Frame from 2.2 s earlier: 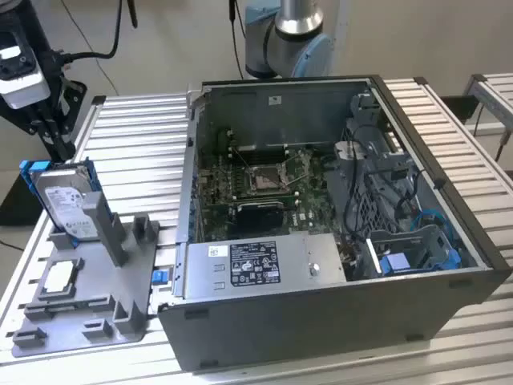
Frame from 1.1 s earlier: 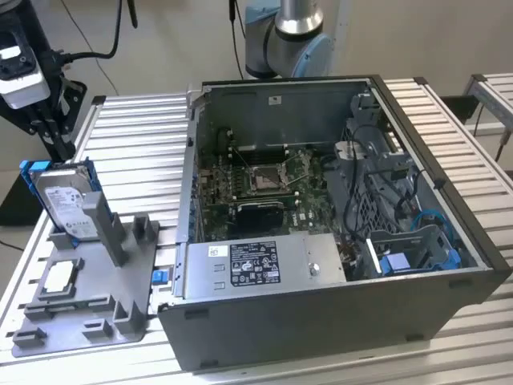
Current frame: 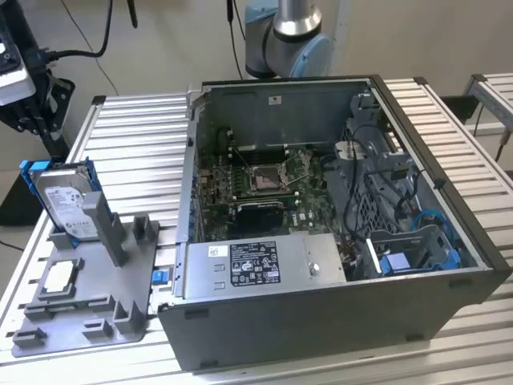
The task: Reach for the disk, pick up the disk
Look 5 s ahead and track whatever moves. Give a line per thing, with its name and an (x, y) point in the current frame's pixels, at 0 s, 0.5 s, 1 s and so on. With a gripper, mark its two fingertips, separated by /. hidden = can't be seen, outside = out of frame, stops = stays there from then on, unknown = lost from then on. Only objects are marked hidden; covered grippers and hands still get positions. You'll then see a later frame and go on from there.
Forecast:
black robot gripper: (55, 158)/(63, 155) (38, 157)/(45, 154) (32, 157)/(38, 154) (29, 157)/(36, 154) stops

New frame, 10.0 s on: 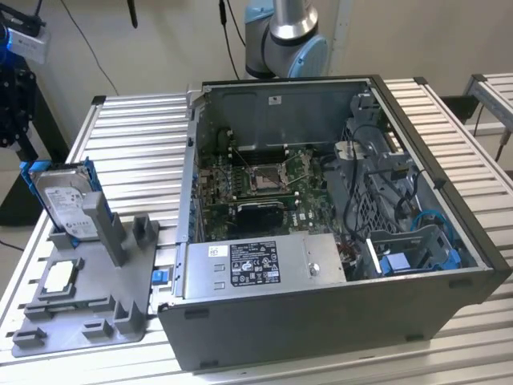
black robot gripper: (30, 161)/(33, 158) (27, 164)/(35, 156) (24, 166)/(36, 153) (22, 168)/(38, 151) (20, 171)/(40, 149) (21, 175)/(43, 148) (26, 179)/(46, 152) (30, 184)/(48, 157) (34, 189)/(51, 162) (38, 193)/(54, 166) (41, 198)/(57, 170)

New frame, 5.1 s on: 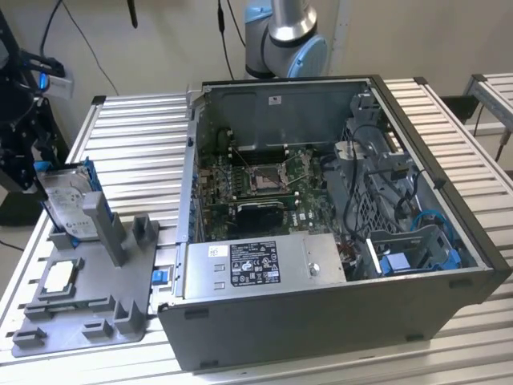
black robot gripper: (42, 199)/(58, 171) (44, 202)/(59, 173) (46, 204)/(61, 176) (47, 207)/(62, 178) (49, 210)/(64, 181) (51, 211)/(65, 183) (52, 213)/(66, 184) (53, 213)/(66, 187) (55, 211)/(63, 192) (56, 209)/(62, 196) (56, 209)/(62, 196)

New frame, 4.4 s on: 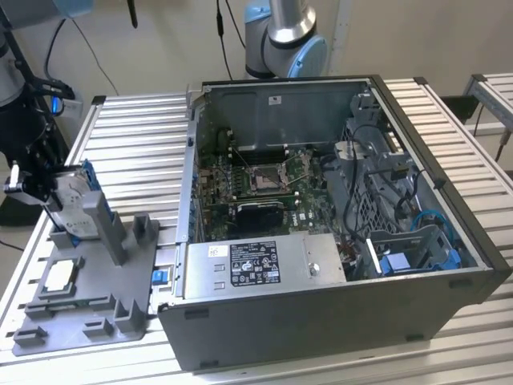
hard disk in blue caddy: (70, 201) (70, 201) (70, 201) (70, 201) (70, 201) (69, 199) (68, 198) (67, 194) (64, 188) (62, 182) (60, 176)
black robot gripper: (56, 209)/(62, 197) (56, 209)/(62, 196) (56, 209)/(62, 196) (56, 209)/(62, 196) (56, 209)/(62, 196) (55, 207)/(61, 194) (55, 206)/(60, 193) (52, 202)/(58, 189) (49, 197)/(55, 184) (46, 191)/(51, 178) (42, 185)/(48, 172)

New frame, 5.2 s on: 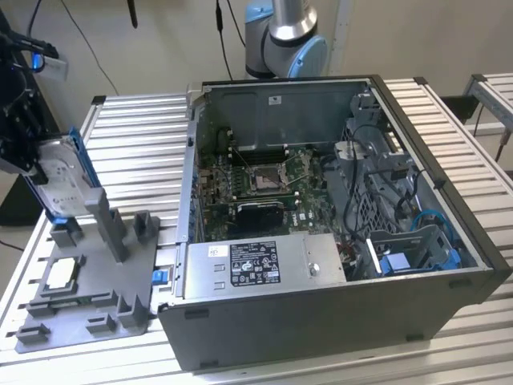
hard disk in blue caddy: (59, 174) (56, 168) (54, 162) (50, 155) (47, 149) (44, 142) (41, 136) (37, 130) (34, 124) (31, 117) (28, 111)
black robot gripper: (41, 183)/(46, 170) (37, 177)/(43, 164) (34, 171)/(39, 158) (30, 164)/(35, 151) (26, 157)/(31, 145) (22, 151)/(27, 138) (18, 144)/(23, 132) (14, 138)/(20, 126) (11, 132)/(16, 120) (7, 125)/(13, 113) (4, 119)/(9, 107)

